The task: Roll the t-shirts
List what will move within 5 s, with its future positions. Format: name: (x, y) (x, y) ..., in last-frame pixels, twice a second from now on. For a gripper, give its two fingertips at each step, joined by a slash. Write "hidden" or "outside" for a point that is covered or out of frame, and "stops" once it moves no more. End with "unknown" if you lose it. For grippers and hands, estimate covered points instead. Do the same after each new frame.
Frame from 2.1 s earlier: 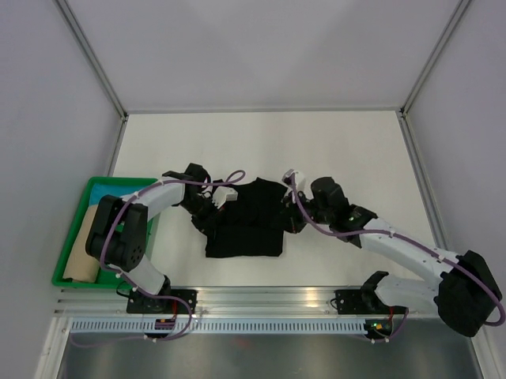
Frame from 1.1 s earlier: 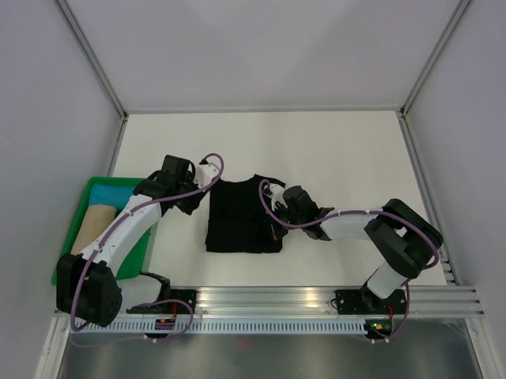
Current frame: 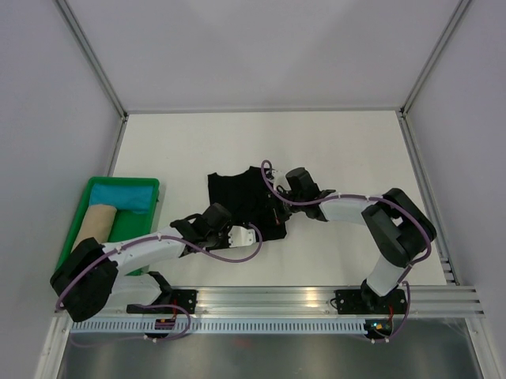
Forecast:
black t-shirt: (245, 208) (244, 208) (242, 209) (241, 210) (241, 211) (242, 213) (244, 217) (246, 223) stops
robot's left gripper: (220, 234)/(221, 242) (216, 233)/(216, 233) (214, 235)/(214, 235) (213, 237)/(213, 237) (213, 236)/(213, 236) (212, 238)/(212, 238) (212, 242)/(212, 242) (213, 247)/(213, 247) (211, 254)/(211, 254) (207, 231)/(211, 246) (212, 239)/(212, 239)
robot's right gripper: (260, 222)/(260, 222) (273, 209)/(279, 200) (279, 246)/(281, 223) (278, 239)/(281, 217) (274, 248)/(273, 226) (272, 240)/(272, 239) (274, 244)/(274, 243) (275, 249)/(275, 249) (276, 250)/(276, 250) (278, 240)/(278, 240) (275, 244)/(275, 243)

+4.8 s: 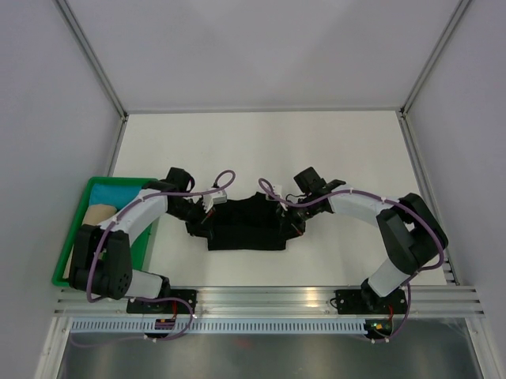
black t-shirt: (247, 224) (247, 225) (247, 223) (250, 228) (254, 227) (256, 228) (257, 227) (258, 227) stops
robot's left gripper: (214, 237)/(214, 237) (213, 238)/(213, 238) (212, 236)/(212, 236) (210, 233)/(210, 234) (212, 221)/(216, 225) (219, 186)/(224, 192) (230, 212)/(233, 215) (226, 199)/(232, 207) (240, 215)/(244, 228) (238, 223)/(239, 226) (239, 225)/(240, 227)
robot's right gripper: (278, 240)/(278, 240) (274, 234)/(279, 224) (276, 236)/(276, 236) (276, 236)/(276, 236) (282, 235)/(282, 235) (285, 236)/(285, 236) (286, 237)/(286, 237) (287, 236)/(287, 236) (286, 233)/(286, 233) (286, 231)/(286, 231) (290, 213)/(298, 211)

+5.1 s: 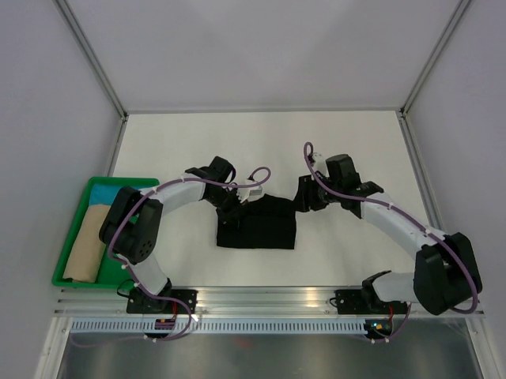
black t-shirt: (257, 223) (257, 223) (258, 222) (258, 221) (256, 218) (258, 213) (253, 217) (249, 216) (244, 216) (240, 216) (241, 226)
robot's left gripper: (239, 225)/(240, 227) (239, 224)/(240, 227) (233, 215)/(235, 221) (222, 200)/(226, 210) (227, 229)/(229, 246) (231, 229)/(231, 229) (222, 230)/(222, 230) (216, 229)/(216, 229) (217, 232)/(217, 232) (214, 221)/(214, 239) (212, 230)/(212, 230)
robot's right gripper: (291, 207)/(299, 205) (268, 223)/(268, 223) (271, 224)/(271, 224) (271, 223)/(271, 223) (271, 218)/(271, 218) (272, 217)/(272, 217) (277, 205)/(281, 197) (276, 250)/(275, 230) (276, 236)/(276, 233) (276, 227)/(276, 227) (274, 232)/(274, 232)

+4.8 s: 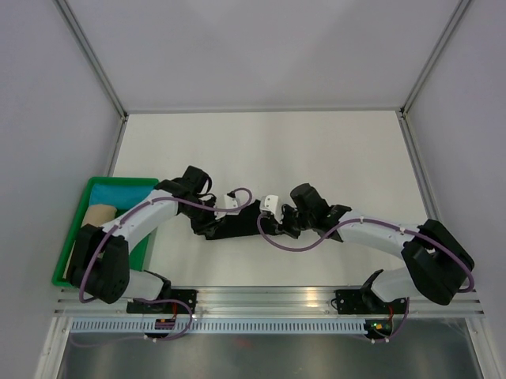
black t-shirt: (240, 221) (243, 234) (247, 235) (248, 235) (249, 235) (248, 235) (253, 229) (255, 226) (256, 221) (257, 221) (261, 221)
robot's left gripper: (212, 227)/(213, 234) (209, 235)/(209, 237) (216, 227)/(217, 233) (218, 230)/(218, 230) (218, 229)/(218, 229) (218, 229)/(218, 229) (223, 222)/(223, 222) (226, 219)/(226, 219) (220, 209)/(226, 212) (249, 184)/(256, 210) (256, 211)/(253, 236)
robot's right gripper: (275, 229)/(275, 229) (273, 241)/(273, 241) (278, 240)/(278, 240) (277, 229)/(286, 207) (273, 217)/(286, 200) (278, 236)/(282, 233) (286, 230)/(286, 230) (288, 226)/(288, 226) (288, 223)/(288, 223) stops

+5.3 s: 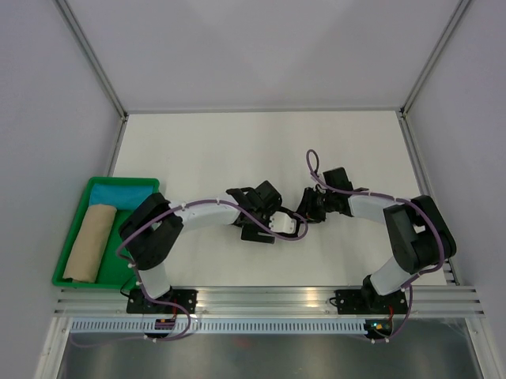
black t-shirt: (263, 220) (266, 215) (248, 204) (231, 194) (218, 184) (219, 194) (223, 209) (223, 215) (224, 216) (227, 217) (230, 217)
robot's left gripper: (257, 212)/(254, 236) (257, 211)/(256, 222) (247, 202)/(249, 210) (225, 190)/(228, 197) (210, 175)/(215, 181) (214, 189)/(219, 195) (222, 213)/(224, 219) (221, 217)/(222, 224) (221, 218)/(222, 228) (205, 215)/(209, 227) (197, 208)/(202, 216)
robot's right gripper: (292, 220)/(295, 221) (302, 211)/(309, 212) (306, 208)/(313, 210) (309, 210)/(315, 212) (311, 210)/(318, 213) (310, 208)/(317, 210) (275, 213)/(282, 195) (255, 224)/(254, 205) (255, 220)/(254, 214) (262, 221)/(262, 219) (266, 219)/(266, 218)

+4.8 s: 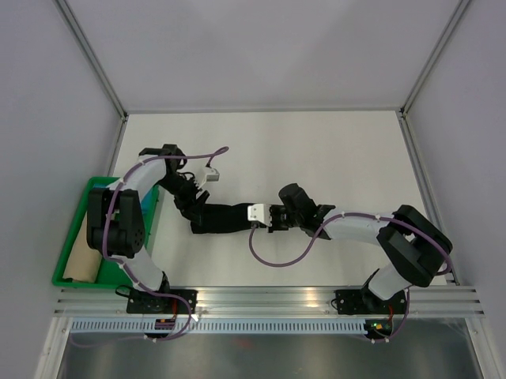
black t-shirt: (229, 218) (231, 216) (232, 218) (234, 223) (237, 221) (240, 219) (243, 218) (243, 217) (242, 212) (240, 213) (221, 205)
robot's left gripper: (197, 213)/(202, 223) (204, 199)/(204, 199) (205, 214)/(205, 214) (198, 209)/(207, 216) (226, 204)/(235, 226) (240, 205)/(245, 230) (236, 205)/(242, 229) (239, 209)/(244, 233) (241, 206)/(244, 219) (238, 207)/(242, 218) (212, 197)/(219, 204)
robot's right gripper: (265, 220)/(264, 218) (267, 219)/(267, 217) (268, 219)/(268, 217) (269, 218)/(269, 216) (270, 216)/(270, 215) (271, 215)/(271, 214) (273, 217)/(273, 216) (272, 218)/(272, 217) (273, 219)/(274, 213) (281, 198)/(286, 188) (283, 187)/(290, 177)

